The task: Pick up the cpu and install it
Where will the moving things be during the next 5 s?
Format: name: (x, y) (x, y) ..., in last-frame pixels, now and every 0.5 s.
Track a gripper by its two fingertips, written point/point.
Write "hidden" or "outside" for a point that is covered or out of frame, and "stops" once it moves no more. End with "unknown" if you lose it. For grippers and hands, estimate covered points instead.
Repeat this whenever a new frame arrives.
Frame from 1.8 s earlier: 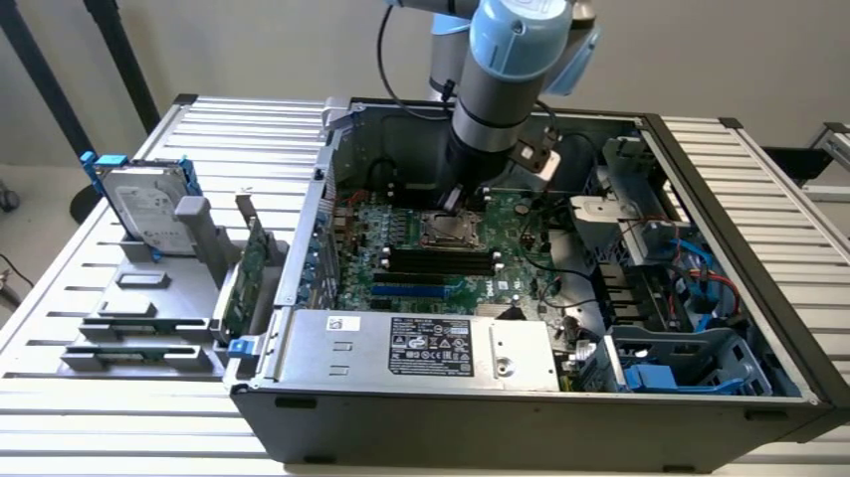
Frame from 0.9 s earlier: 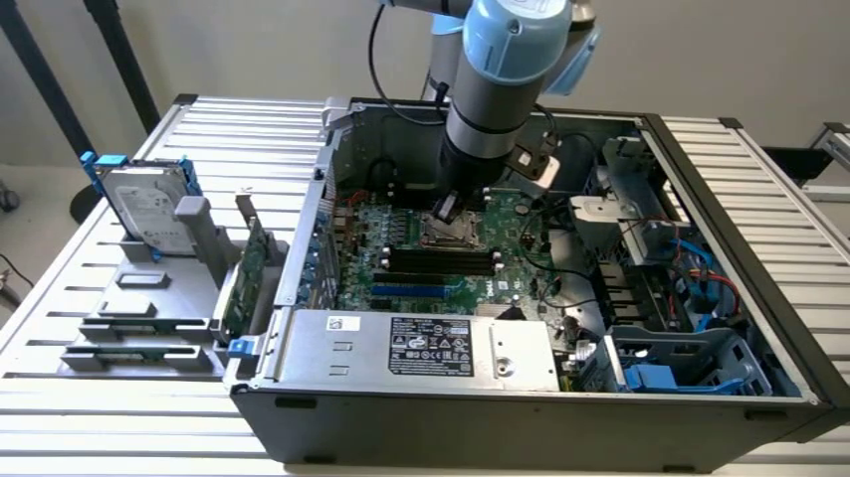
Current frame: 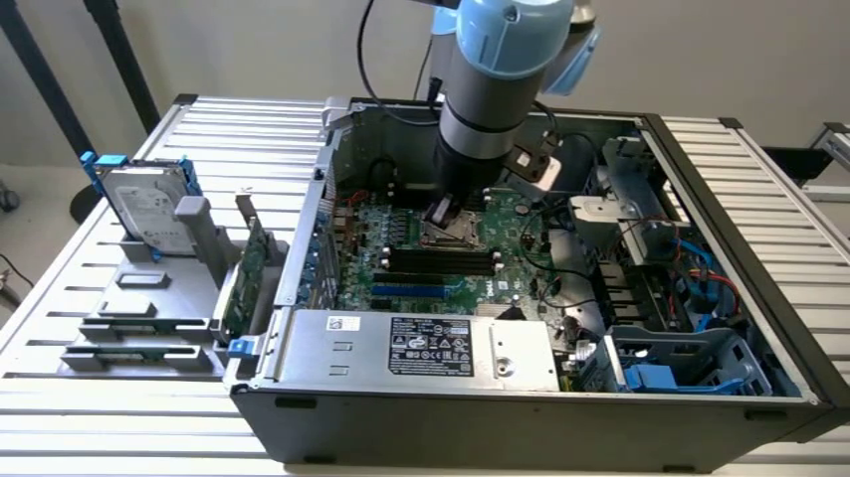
gripper: (451, 220)/(452, 220) (447, 221)/(447, 221) (443, 221)/(443, 221) (439, 222)/(440, 222) (435, 224)/(435, 224) (430, 228)/(431, 228) (425, 230)/(425, 230) (423, 232)/(423, 232) (420, 236)/(421, 235) (418, 240)/(418, 239) (416, 242)/(417, 241)

